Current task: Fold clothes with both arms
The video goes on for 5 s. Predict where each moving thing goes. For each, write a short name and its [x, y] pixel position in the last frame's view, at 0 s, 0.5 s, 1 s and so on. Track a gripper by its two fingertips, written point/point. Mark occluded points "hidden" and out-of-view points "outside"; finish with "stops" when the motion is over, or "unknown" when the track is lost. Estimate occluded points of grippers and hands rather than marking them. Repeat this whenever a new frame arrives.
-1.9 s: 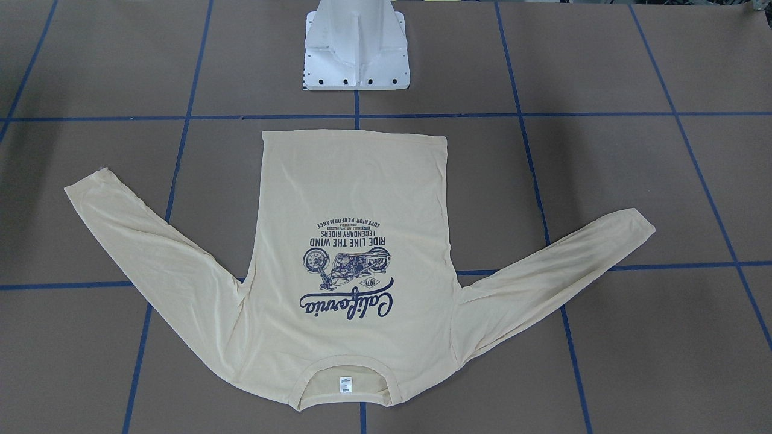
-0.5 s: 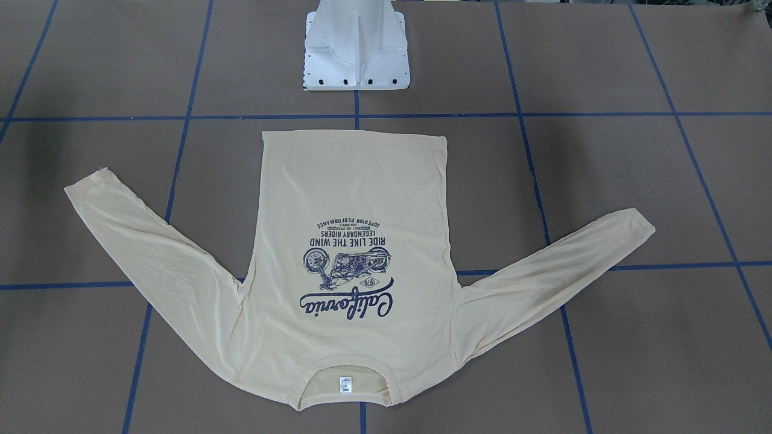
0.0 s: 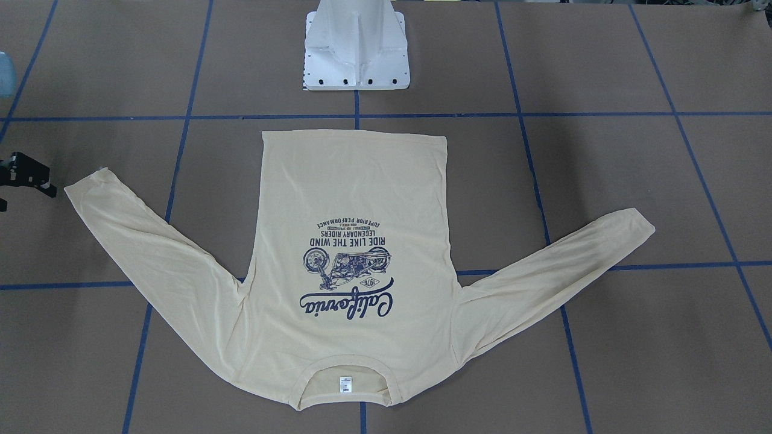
cream long-sleeve printed shirt: [347, 272] [347, 272] [347, 272] [347, 272] [347, 272] [349, 273] [350, 273] [352, 274] [360, 274] [368, 275] [373, 275]
robot's right gripper: [53, 195]/[7, 208] [95, 180]/[54, 192] [99, 184]/[59, 194] [95, 186]/[59, 195] [86, 191]/[76, 193] [85, 190]/[85, 190] [108, 187]/[107, 187] [159, 192]/[159, 192] [245, 195]/[245, 195] [378, 235]/[378, 235] [423, 259]/[423, 259]

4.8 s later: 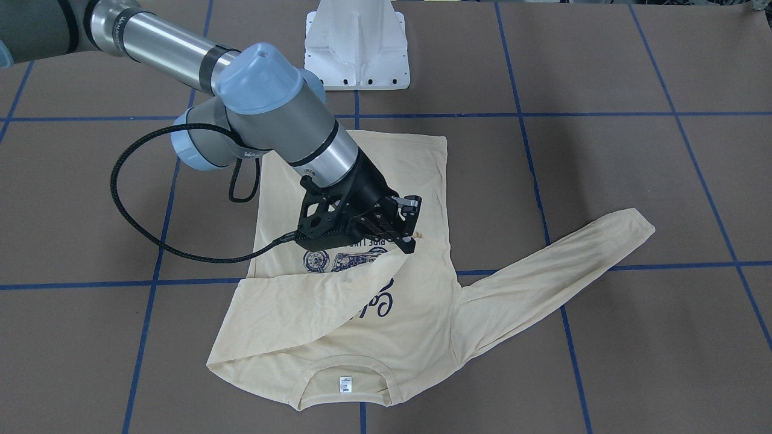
robot's left gripper: outside outside outside outside outside/[760, 200] [727, 224]/[688, 220] [692, 232]/[653, 232] [669, 232]/[633, 230] [667, 232]/[634, 231] [659, 231]/[632, 230] [650, 231]/[636, 231]
robot's right gripper: [411, 250]/[411, 250] [433, 268]/[433, 268] [453, 271]/[441, 272] [475, 265]/[426, 267] [441, 254]/[391, 258] [351, 240]/[301, 245] [245, 226]/[192, 233] [202, 213]/[146, 223] stops

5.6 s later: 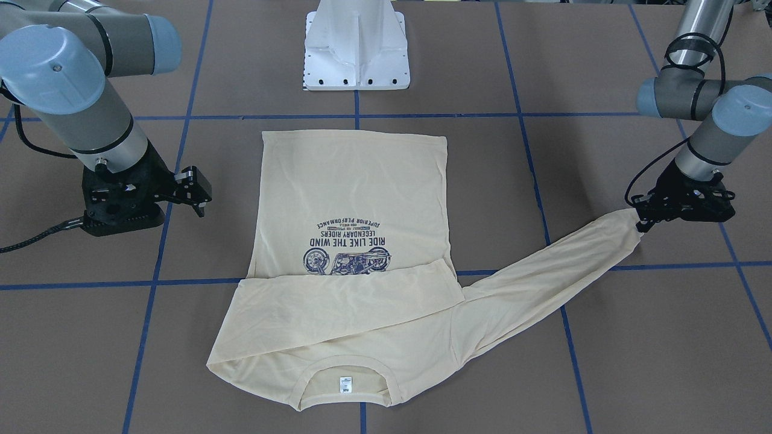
cream long-sleeve printed shirt: [373, 275] [374, 274] [376, 273] [378, 272] [363, 273] [353, 274] stops
robot's left gripper: [640, 230]/[639, 230] [626, 220]/[625, 220] [639, 214]/[638, 214] [649, 205]/[649, 205] [563, 185]/[563, 185] [428, 158]/[427, 158] [353, 152]/[352, 152] [326, 192]/[325, 192] [297, 217]/[296, 217] [288, 218]/[287, 218] [284, 207]/[262, 206]
robot's right gripper: [200, 213]/[144, 223] [199, 213]/[143, 223] [176, 203]/[120, 212] [131, 175]/[76, 182] [115, 155]/[62, 161] [115, 153]/[63, 158] [113, 155]/[62, 160] [113, 158]/[62, 163] stops

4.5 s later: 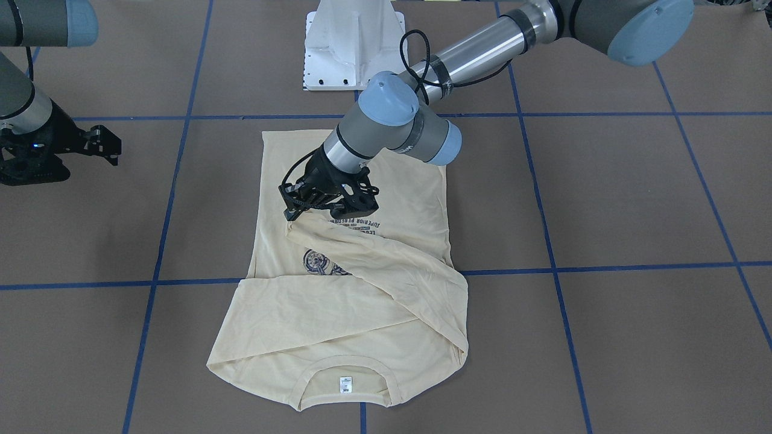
robot's left gripper: [288, 218]/[287, 218] [284, 207]/[262, 206] [313, 203]/[275, 201] [384, 181]/[348, 179] [421, 153]/[383, 150] [423, 148]/[385, 143] [423, 146]/[385, 141] [422, 143]/[384, 138] [422, 141]/[384, 135] [421, 140]/[383, 133] [431, 140]/[394, 137]
robot's right gripper: [115, 162]/[63, 166] [117, 161]/[66, 166] [144, 164]/[94, 170] [217, 152]/[174, 160] [274, 130]/[236, 137] [289, 139]/[254, 144] [288, 146]/[256, 149] [287, 145]/[260, 148] [274, 145]/[271, 146] [270, 142]/[270, 142] [275, 137]/[275, 137]

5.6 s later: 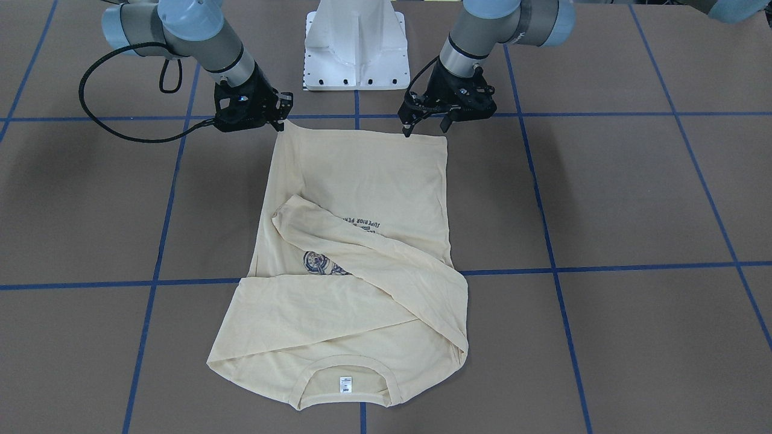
cream long-sleeve printed shirt: [349, 274] [349, 273] [348, 272] [347, 272] [347, 272] [345, 263] [341, 247] [337, 232] [335, 241] [334, 262] [333, 277]
robot's left gripper: [441, 132]/[406, 135] [453, 135]/[422, 142] [457, 143]/[428, 150] [451, 140]/[426, 146] [446, 142]/[428, 146] [434, 141]/[434, 141] [435, 119]/[434, 119] [430, 98]/[429, 98] [428, 98]/[427, 99] [460, 146]/[459, 146] [468, 239]/[467, 239]
robot's right gripper: [281, 129]/[281, 129] [280, 130]/[280, 130] [277, 131]/[277, 131] [275, 132]/[275, 132] [274, 132]/[274, 132] [273, 132]/[273, 132] [260, 123]/[260, 123] [245, 100]/[245, 100] [242, 112]/[242, 112] [233, 175]/[233, 175] [209, 269]/[209, 269]

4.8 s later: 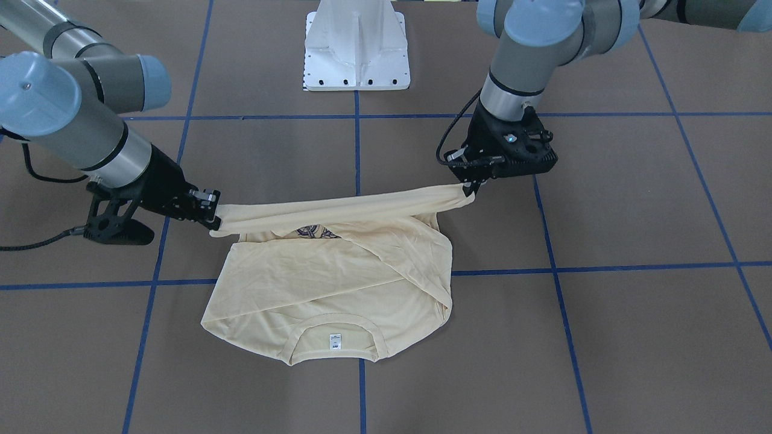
robot's left gripper: [468, 194]/[467, 194] [471, 271]/[470, 271] [455, 292]/[454, 292] [439, 306]/[438, 306] [445, 310]/[444, 310] [449, 309]/[437, 311] [471, 300]/[428, 305] [481, 278]/[437, 282] [478, 265]/[432, 268] stops
robot's right gripper: [217, 226]/[217, 226] [213, 295]/[213, 295] [219, 301]/[219, 301] [218, 301]/[218, 301] [217, 301]/[217, 301] [219, 303]/[218, 303] [239, 299]/[202, 295] [249, 247]/[207, 244] [270, 222]/[231, 219] [273, 219]/[237, 216] [265, 220]/[249, 219]

